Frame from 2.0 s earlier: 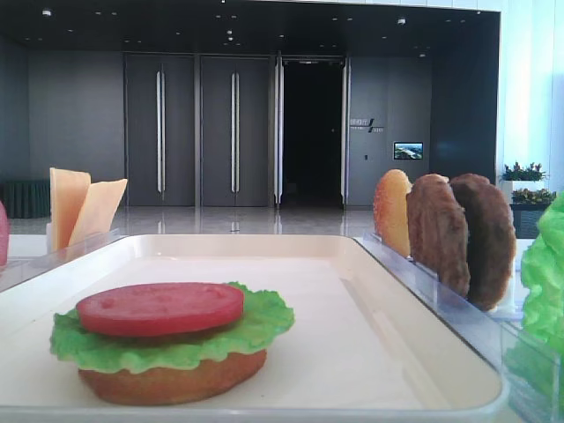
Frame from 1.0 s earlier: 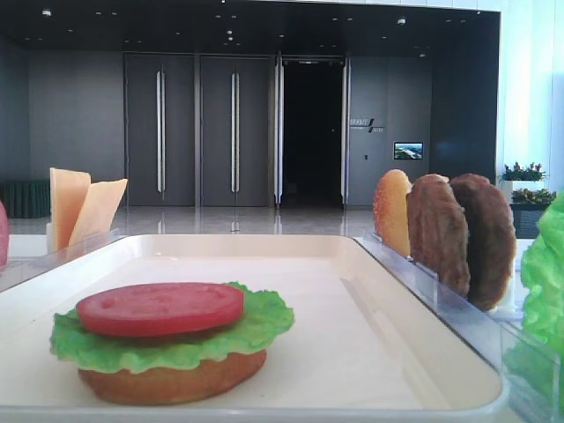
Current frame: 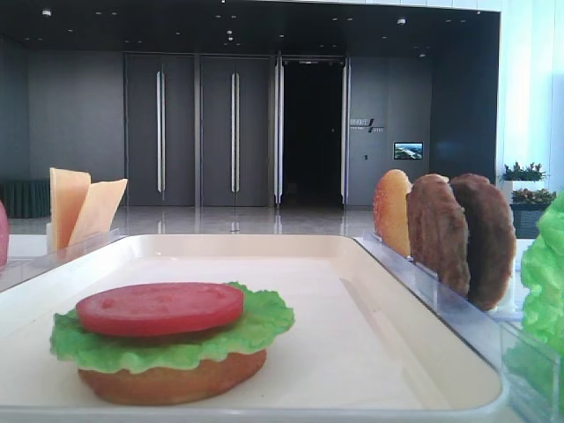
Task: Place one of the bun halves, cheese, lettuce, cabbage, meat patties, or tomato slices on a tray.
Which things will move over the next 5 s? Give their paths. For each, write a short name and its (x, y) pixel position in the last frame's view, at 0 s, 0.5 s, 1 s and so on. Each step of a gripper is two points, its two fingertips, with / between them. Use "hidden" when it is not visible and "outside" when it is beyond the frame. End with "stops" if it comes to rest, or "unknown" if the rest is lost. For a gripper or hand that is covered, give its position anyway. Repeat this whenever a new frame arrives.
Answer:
black robot gripper: outside outside outside outside (432, 0)/(553, 23) (412, 36)/(530, 58) (379, 91)/(492, 109) (362, 112)/(473, 128) (353, 118)/(464, 133) (350, 139)/(462, 152) (345, 158)/(455, 171)

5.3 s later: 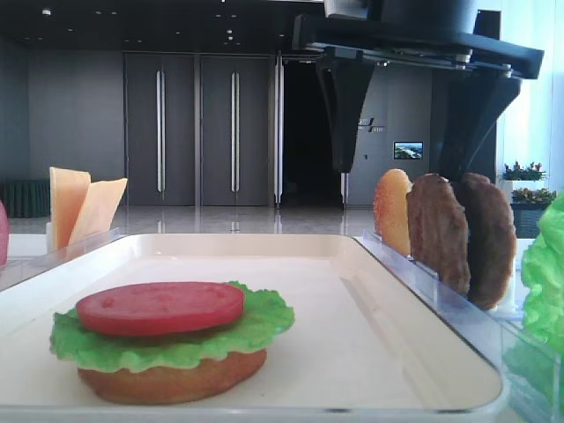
brown meat patty: (438, 238) (438, 238) (434, 241) (430, 244) (431, 245) (427, 188) (442, 115) (472, 61) (500, 20) (512, 0) (509, 0)
black robot gripper: (342, 170)/(450, 182) (348, 198)/(455, 208) (367, 208)/(443, 213) (388, 207)/(422, 207) (395, 206)/(419, 203) (397, 145)/(423, 142) (412, 70)/(440, 68) outside outside outside outside

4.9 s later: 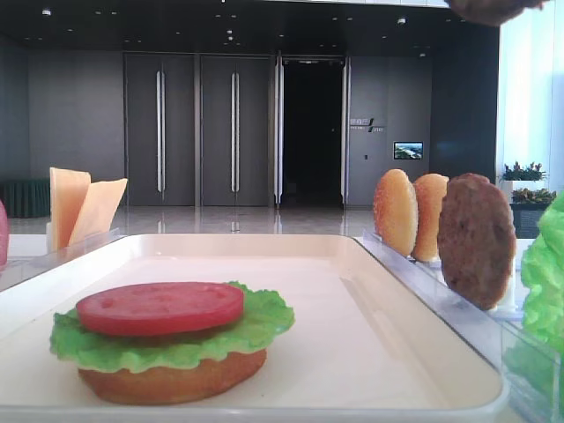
brown meat patty: (502, 0) (529, 1) (527, 36) (522, 67) (441, 25) (417, 5) (412, 0) (403, 1) (382, 17) (333, 57) (245, 113)

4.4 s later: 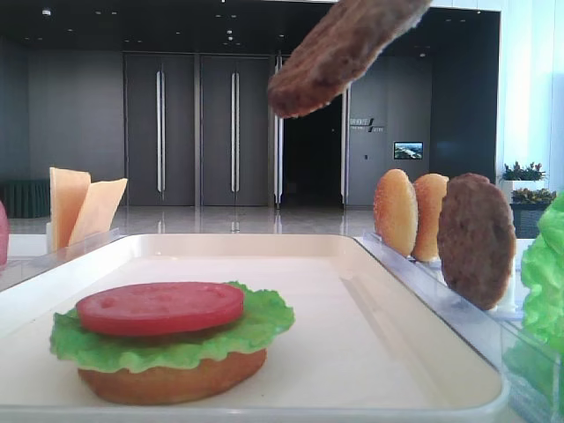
brown meat patty: (351, 46) (263, 102) (175, 158) (153, 181) (153, 195) (152, 208) (155, 205) (150, 211) (139, 224) (154, 224) (169, 231)
black robot gripper: outside outside (193, 91)/(217, 133) (190, 102)/(214, 143) (186, 118)/(211, 155) (183, 133)/(208, 168) (184, 131)/(210, 164) (181, 137)/(208, 170) (174, 150)/(199, 184) (186, 151)/(212, 182) (201, 158)/(228, 187)

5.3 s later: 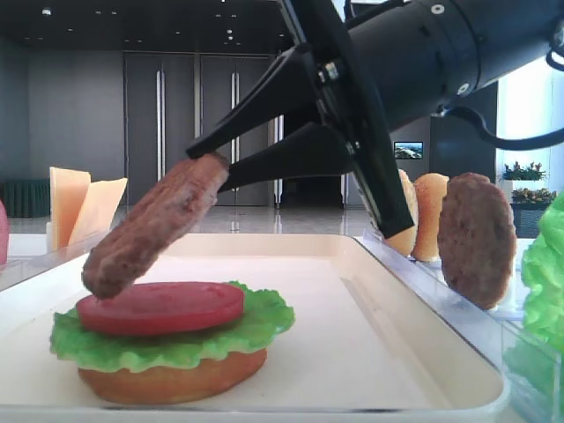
brown meat patty: (155, 226) (140, 241) (136, 247) (132, 252) (129, 258) (138, 275) (148, 293) stops
red tomato slice: (159, 308) (143, 309) stops
green lettuce leaf: (172, 328) (155, 330) stops
golden bun half: (172, 366) (156, 368) stops
black robot gripper: (189, 152)/(215, 184) (179, 169)/(202, 204) (177, 176)/(200, 211) (175, 183)/(198, 217) (173, 189)/(196, 224) (175, 168)/(225, 233) (177, 147)/(254, 241) (298, 110)/(376, 167) (420, 72)/(498, 93) outside outside

